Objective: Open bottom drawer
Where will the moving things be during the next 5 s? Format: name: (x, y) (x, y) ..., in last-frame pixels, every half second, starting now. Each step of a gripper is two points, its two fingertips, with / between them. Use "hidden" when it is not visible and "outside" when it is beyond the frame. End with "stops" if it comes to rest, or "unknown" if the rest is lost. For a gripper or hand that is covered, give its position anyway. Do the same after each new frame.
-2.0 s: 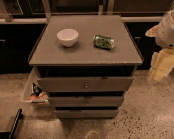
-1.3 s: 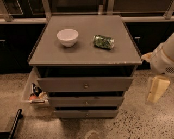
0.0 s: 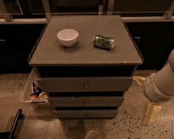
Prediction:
robot gripper with yellow fingers: (133, 78)/(146, 125) (129, 83)/(139, 126) (125, 87)/(134, 127) (122, 90)/(131, 129) (120, 94)/(129, 131) (118, 100)/(125, 133) (117, 103)/(123, 135) (116, 103)/(121, 134) (115, 104)/(120, 134) (113, 105)/(118, 134) (112, 106)/(116, 133)

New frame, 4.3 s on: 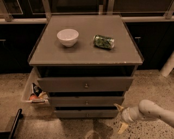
robot gripper with yellow fingers: (114, 104)/(119, 134) (112, 105)/(116, 134) (112, 106)/(115, 133) (111, 107)/(113, 134) (109, 108)/(110, 134) (107, 108)/(108, 134) (106, 108)/(107, 132) (105, 107)/(108, 131) (106, 107)/(108, 129) stops

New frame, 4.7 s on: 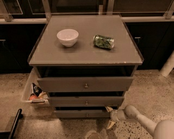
grey wooden drawer with brass knob: (87, 112) (87, 112) (87, 112) (87, 112) (87, 112) (87, 113) (87, 113) (86, 115) stops
robot gripper with yellow fingers: (105, 107)/(107, 129) (105, 107)/(106, 128) (105, 108)/(105, 128) (104, 108)/(105, 127) (104, 108)/(105, 127) (103, 108)/(103, 121) (102, 108)/(101, 116) (101, 112)/(102, 120) (102, 113)/(102, 121) (102, 113)/(102, 121) (103, 115)/(103, 123)

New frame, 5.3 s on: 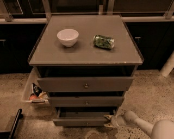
grey wooden drawer with brass knob: (86, 117) (87, 119) (86, 119) (86, 119) (86, 119) (86, 120) (86, 121) (86, 123) stops
robot gripper with yellow fingers: (104, 116)/(104, 125) (105, 119)/(105, 127) (105, 120)/(105, 128) (105, 120)/(105, 129) (104, 120)/(106, 134) (105, 119)/(109, 138) (106, 123)/(107, 136) (107, 127)/(108, 135) (108, 124)/(112, 137) (109, 121)/(116, 138) (109, 118)/(117, 138)

